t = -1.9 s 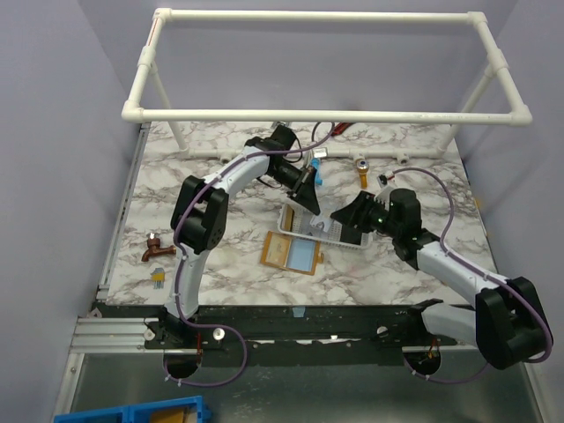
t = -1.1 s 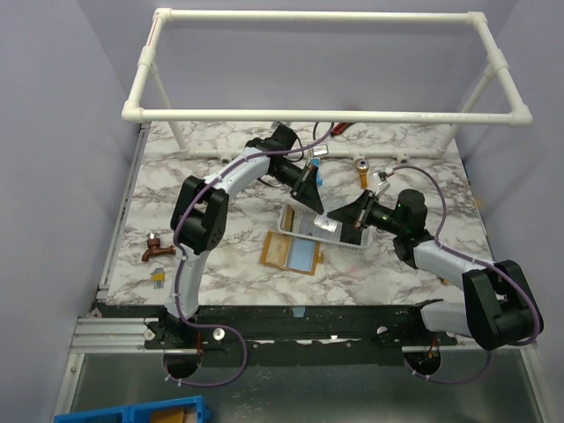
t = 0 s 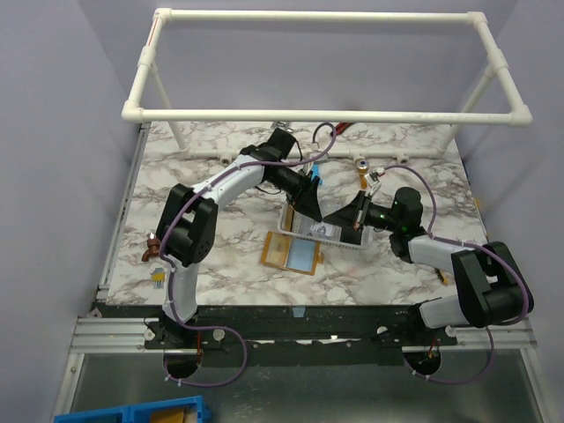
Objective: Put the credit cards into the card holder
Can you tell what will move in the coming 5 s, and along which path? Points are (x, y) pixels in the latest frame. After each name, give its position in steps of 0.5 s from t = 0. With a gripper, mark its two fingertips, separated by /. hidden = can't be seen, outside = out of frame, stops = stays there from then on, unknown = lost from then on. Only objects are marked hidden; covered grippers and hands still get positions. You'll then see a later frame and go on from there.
silver credit card: (323, 228) (328, 217) (323, 219) (323, 216) (323, 214) (324, 213) (323, 213) (323, 213) (324, 212) (324, 216) (325, 225)
silver credit card: (321, 226) (321, 226) (319, 226) (318, 226) (318, 226) (318, 226) (318, 226) (318, 226) (318, 226) (309, 266) (302, 296)
robot's left gripper: (317, 212)/(321, 218) (317, 209)/(321, 214) (317, 203)/(320, 208) (311, 205)/(318, 213) (312, 222)/(316, 225) (315, 220)/(316, 222) (315, 219)/(316, 221) (314, 218)/(314, 219) (309, 216)/(309, 216) (309, 213)/(310, 214) (302, 218)/(308, 222)
robot's right gripper: (325, 218)/(325, 218) (324, 219)/(325, 220) (324, 220)/(324, 220) (325, 220)/(325, 220) (325, 213)/(325, 213) (326, 210)/(326, 211) (326, 209)/(326, 209) (326, 208)/(326, 209) (328, 207)/(329, 207) (328, 209)/(329, 209) (329, 216)/(329, 216)

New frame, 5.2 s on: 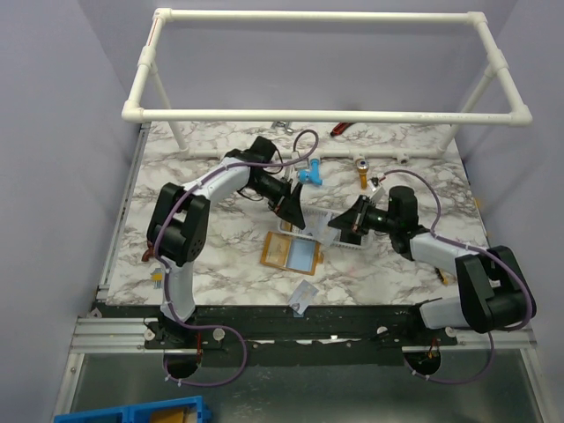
silver credit card: (327, 231) (323, 247) (320, 257) (317, 255) (317, 254) (321, 256) (323, 257) (322, 257) (321, 256) (316, 254) (310, 250)
robot's left gripper: (298, 219)/(305, 226) (264, 236)/(278, 241) (267, 240)/(281, 244) (267, 245)/(276, 249) (266, 251)/(270, 253) stops
robot's right gripper: (329, 223)/(329, 223) (322, 248)/(322, 248) (321, 246)/(321, 246) (314, 250)/(314, 250) (317, 245)/(317, 245) (322, 244)/(322, 244) (323, 247)/(323, 247) (322, 245)/(322, 245) (321, 247)/(321, 247) (314, 246)/(314, 246) (309, 244)/(309, 244)

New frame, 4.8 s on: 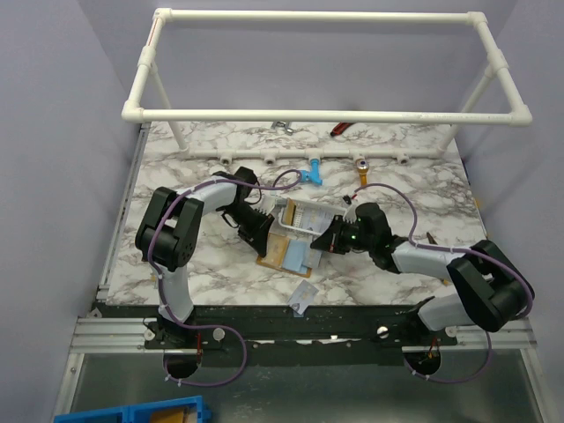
tan card holder with blue sleeves: (287, 255) (281, 251) stops
silver credit card: (313, 253) (305, 247) (297, 242) (289, 244) (282, 247) (284, 250) (284, 252) stops
robot's left gripper: (265, 254)/(266, 255) (265, 258)/(266, 259) (265, 262)/(266, 263) (261, 252)/(262, 253) (245, 239)/(258, 248) (235, 211)/(253, 229) (220, 211)/(242, 228) (238, 226)/(259, 237) (244, 232)/(266, 235) (254, 246)/(265, 245) (260, 249)/(261, 248)
robot's right gripper: (311, 245)/(311, 245) (304, 239)/(304, 239) (294, 232)/(294, 232) (280, 230)/(280, 230) (280, 240)/(280, 240) (282, 246)/(282, 246) (282, 246)/(282, 246) (284, 248)/(284, 248) stops

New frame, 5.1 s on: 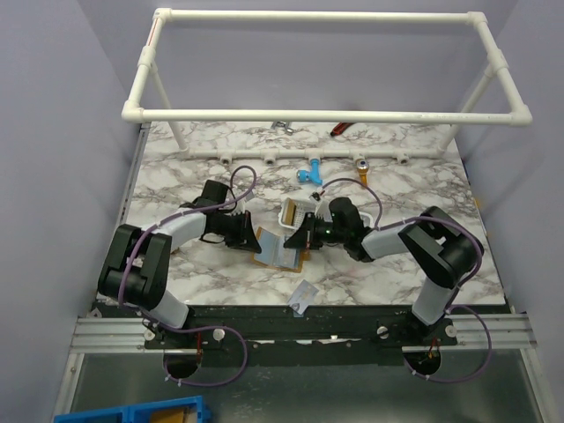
tan card holder with blue sleeves: (279, 250) (279, 257) (280, 257) (282, 260) (281, 260) (274, 253) (271, 253) (272, 253) (274, 254) (280, 255) (292, 259)
silver credit card: (286, 252) (284, 249) (285, 251) (287, 251) (289, 253) (289, 255) (280, 252) (279, 254) (282, 257) (289, 258) (304, 267)
robot's left gripper: (260, 249)/(261, 249) (255, 257)/(265, 255) (260, 245)/(265, 243) (260, 250)/(261, 250) (263, 255)/(265, 254) (252, 246)/(253, 246) (245, 241)/(259, 236) (254, 208)/(272, 223) (244, 213)/(246, 243) (260, 222)/(253, 248) (273, 243)/(262, 265)
robot's right gripper: (284, 245)/(284, 245) (282, 241)/(282, 241) (283, 243)/(283, 243) (285, 244)/(285, 244) (287, 243)/(287, 243) (286, 250)/(286, 250) (276, 243)/(276, 243) (275, 247)/(275, 247) (280, 251)/(280, 251) (286, 253)/(286, 253) (304, 258)/(304, 258)

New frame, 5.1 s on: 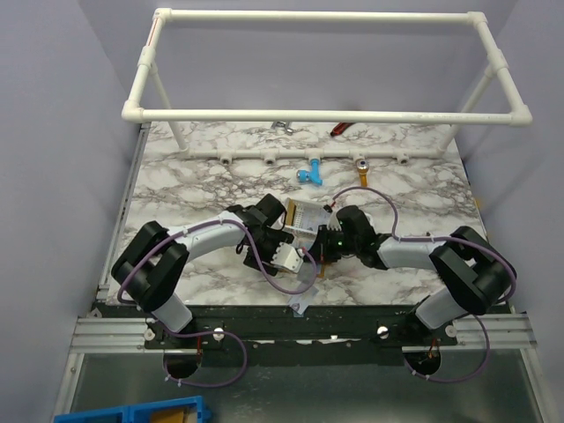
robot's left gripper: (274, 247)/(263, 267) (276, 259)/(269, 272) (271, 269)/(264, 284) (280, 250)/(276, 265) (273, 255)/(271, 265) (273, 257)/(271, 265) (273, 258)/(271, 264) stops

